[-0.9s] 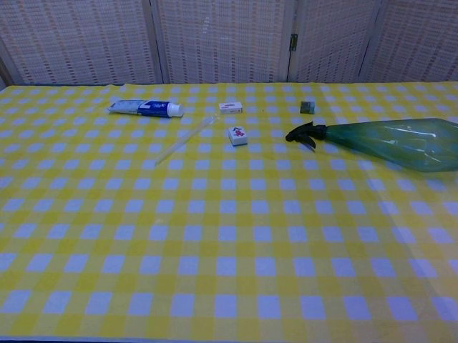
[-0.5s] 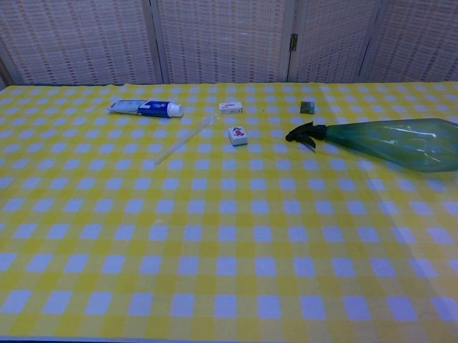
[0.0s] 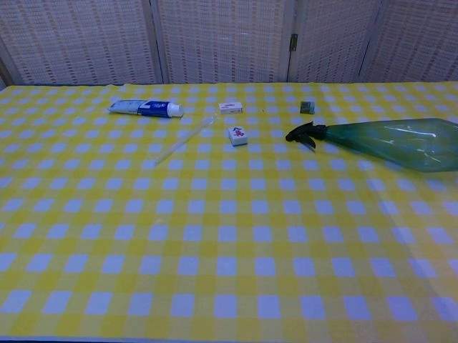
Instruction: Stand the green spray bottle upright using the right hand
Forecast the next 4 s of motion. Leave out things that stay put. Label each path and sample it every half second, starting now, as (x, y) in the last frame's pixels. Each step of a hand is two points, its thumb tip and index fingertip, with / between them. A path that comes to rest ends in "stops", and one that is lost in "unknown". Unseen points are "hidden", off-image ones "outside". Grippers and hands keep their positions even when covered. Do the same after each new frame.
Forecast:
green spray bottle: (396, 142) (396, 142) (396, 142) (391, 140) (374, 122) (356, 105) (367, 115) (380, 119) (390, 118)
right robot hand: outside outside (362, 142)/(354, 104) (348, 143)/(337, 114) (334, 113)/(333, 86) (338, 85)/(344, 45) (355, 95)/(373, 39) (379, 108)/(407, 41) (398, 120)/(432, 50)

